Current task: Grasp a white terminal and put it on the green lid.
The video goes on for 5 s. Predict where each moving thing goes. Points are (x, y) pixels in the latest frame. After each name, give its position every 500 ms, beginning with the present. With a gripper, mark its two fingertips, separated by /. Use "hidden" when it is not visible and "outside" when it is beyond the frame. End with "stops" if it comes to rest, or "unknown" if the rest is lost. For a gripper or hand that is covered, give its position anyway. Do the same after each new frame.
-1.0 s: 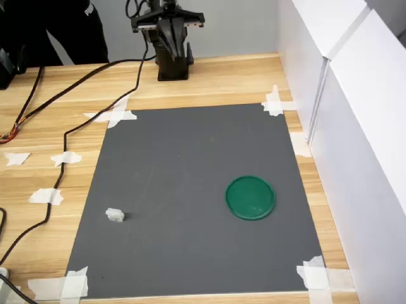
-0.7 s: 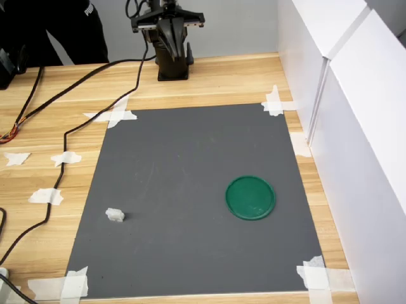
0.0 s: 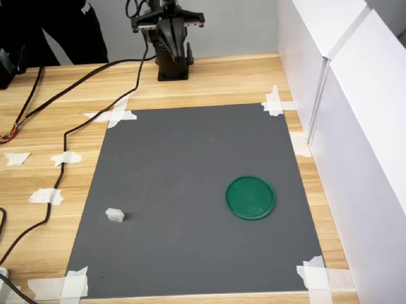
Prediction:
gripper: (178, 62)/(178, 62) (177, 55)/(177, 55) (160, 65)/(160, 65) (169, 61)/(159, 65) (148, 72)/(106, 85) (125, 107)/(74, 124) (123, 148)/(78, 166) (118, 176)/(72, 191) (131, 186)/(89, 197) (128, 199)/(89, 205) (134, 205)/(97, 209)

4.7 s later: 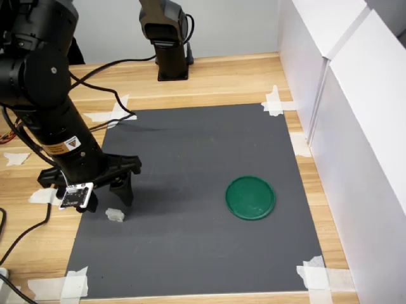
white terminal: (115, 215) (115, 215) (115, 215) (115, 215) (115, 211) (141, 189) (210, 160) (252, 157) hidden hidden (246, 192)
gripper: (132, 202)/(93, 207) (136, 208)/(100, 211) (136, 215)/(102, 215) (134, 217)/(100, 216) (125, 217)/(108, 217) (137, 191)/(116, 197) (232, 151)/(216, 164) (256, 168)/(243, 181) (251, 184)/(241, 197) (255, 184)/(240, 204) (266, 146)/(242, 166)

